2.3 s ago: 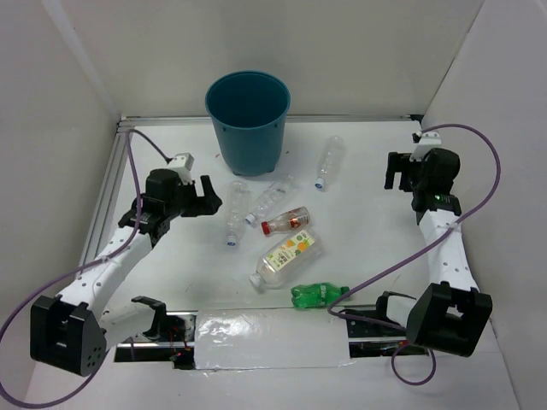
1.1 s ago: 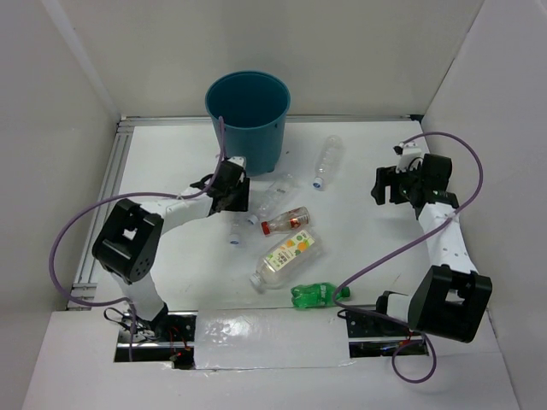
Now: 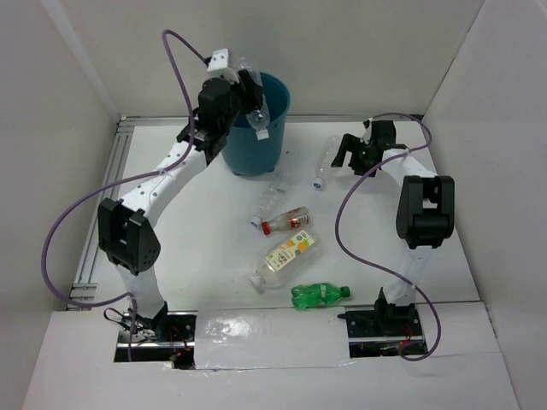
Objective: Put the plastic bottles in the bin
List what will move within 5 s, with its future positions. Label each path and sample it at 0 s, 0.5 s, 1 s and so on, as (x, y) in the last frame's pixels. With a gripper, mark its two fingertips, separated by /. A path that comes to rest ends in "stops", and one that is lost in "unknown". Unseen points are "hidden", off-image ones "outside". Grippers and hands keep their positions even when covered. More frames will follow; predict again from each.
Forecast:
clear plastic bottle: (253, 97) (240, 82) (249, 96) (241, 105) (227, 118) hidden (232, 112) (230, 118) stops
clear plastic bottle: (327, 161) (322, 160) (315, 158) (312, 158) (317, 158) (330, 145) (312, 83) (272, 93) (257, 107) stops
large bottle with fruit label: (287, 258) (287, 258) (287, 258) (287, 258) (287, 258) (287, 258) (287, 258) (291, 256) (297, 251) (304, 246) (294, 157)
robot's left gripper: (244, 89)/(260, 86) (227, 66)/(237, 56) (231, 97)/(250, 85) (225, 108)/(253, 107) (237, 193)/(264, 205) (240, 211)/(266, 223) (268, 248)/(285, 265) (260, 271)/(280, 289) (267, 275)/(286, 292) (271, 272)/(281, 282) (268, 165)/(283, 172)
robot's right gripper: (332, 165)/(354, 172) (328, 167)/(348, 175) (322, 160)/(341, 168) (301, 139)/(321, 146) (310, 155)/(330, 162) (317, 163)/(327, 164) (302, 85)/(310, 75) (236, 105)/(246, 90) (257, 78)/(272, 59) (314, 108)/(321, 101) (372, 166)/(375, 164)

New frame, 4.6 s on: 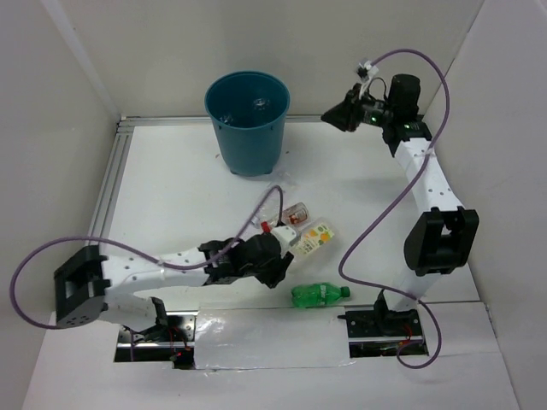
teal bin: (248, 123) (247, 122) (231, 111) stops
small red-capped bottle: (285, 218) (285, 218) (285, 219) (285, 219) (285, 219) (285, 219) (286, 221) (300, 221) (309, 133) (273, 72) (249, 74)
large bottle with fruit label: (304, 246) (292, 141) (276, 84) (255, 84) (235, 91) (227, 99) stops
robot's left gripper: (274, 266)/(284, 276) (259, 154)/(275, 159) (244, 98)/(259, 100) (216, 87)/(232, 86) (221, 105)/(237, 104) (206, 107)/(237, 107) (208, 194)/(234, 199) (233, 196)/(256, 202) (256, 200)/(278, 209) (252, 208)/(275, 218) (254, 206)/(278, 215)
robot's right gripper: (321, 117)/(324, 115) (370, 173)/(373, 170) (365, 195)/(368, 193) (365, 197)/(368, 195) (359, 204)/(370, 193) (311, 219)/(309, 190) (290, 230)/(281, 208) (291, 233)/(287, 221) (322, 153)/(327, 140) (260, 64)/(269, 52) (234, 77)/(243, 66)

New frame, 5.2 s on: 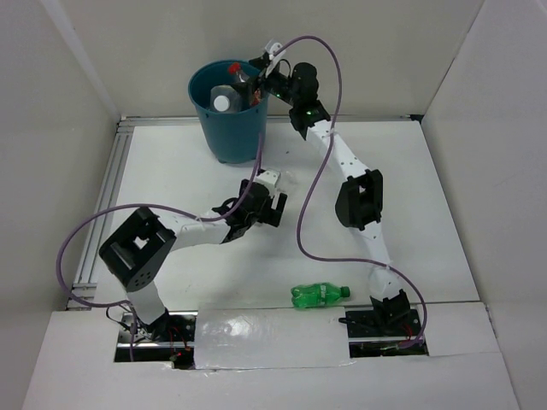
teal bin: (231, 111) (231, 111) (231, 111) (230, 106) (228, 99) stops
clear plastic bottle: (273, 198) (280, 188) (280, 145) (244, 66) (194, 32) (176, 36) (185, 36) (181, 36) (193, 36) (188, 41) (200, 62)
large bottle with fruit label: (226, 100) (227, 101) (227, 101) (226, 95) (223, 86) (219, 82) (223, 86) (224, 86) (224, 86) stops
robot's left gripper: (256, 202)/(279, 211) (263, 195)/(278, 202) (276, 173)/(280, 175) (231, 74)/(236, 73) (198, 59)/(202, 57) (183, 56)/(187, 54) (190, 56)/(193, 54) (188, 55)/(191, 52) (198, 54)/(203, 52) (191, 59)/(196, 57) (193, 73)/(213, 68)
robot's right gripper: (231, 84)/(248, 63) (281, 78)/(300, 63) (348, 125)/(349, 124) (343, 181)/(345, 179) (347, 184)/(349, 181) (346, 188)/(349, 185) (346, 189)/(348, 186) stops

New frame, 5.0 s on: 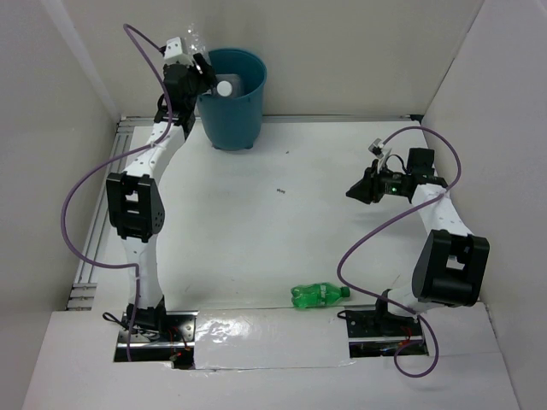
teal bin: (228, 99) (228, 99) (228, 99) (229, 100) (233, 108) (230, 136) (237, 170) stops
clear plastic bottle: (199, 58) (213, 99) (213, 100) (211, 102) hidden hidden hidden hidden hidden hidden hidden
large bottle with fruit label: (228, 87) (229, 87) (229, 87) (228, 92) (231, 107) (228, 131) (232, 168) stops
green plastic bottle: (320, 296) (320, 296) (320, 296) (320, 296) (320, 296) (320, 296) (320, 296) (320, 296) (320, 296) (316, 291) (302, 254)
robot's left gripper: (194, 73)/(212, 68) (185, 74)/(206, 66) (175, 92)/(191, 79) (192, 91)/(195, 89) (195, 102)/(196, 101) (189, 115)/(191, 114) (194, 155)/(196, 154) (185, 162)/(204, 152) (152, 172)/(178, 161) (134, 207)/(159, 192) (134, 209)/(160, 194)
robot's right gripper: (346, 193)/(350, 189) (346, 195)/(350, 191) (346, 197)/(349, 193) (347, 198)/(350, 194) (346, 200)/(350, 195) (346, 203)/(350, 198) (334, 231)/(336, 209) (320, 261)/(315, 235) (320, 294)/(309, 269) (311, 301)/(306, 283) (294, 263)/(289, 243)

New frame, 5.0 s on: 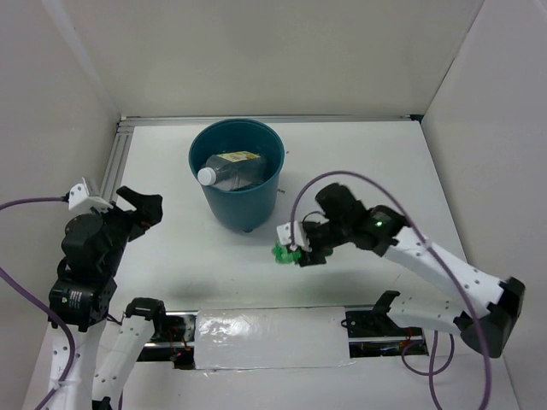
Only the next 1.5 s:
green plastic bottle: (301, 252) (282, 143) (261, 135) (259, 162)
robot's left gripper: (134, 209)/(160, 194) (143, 205)/(167, 192) (152, 208)/(177, 200) (158, 209)/(183, 205)
robot's right gripper: (294, 263)/(289, 243) (272, 157)/(279, 136) (247, 140)/(254, 124) (239, 130)/(253, 104)

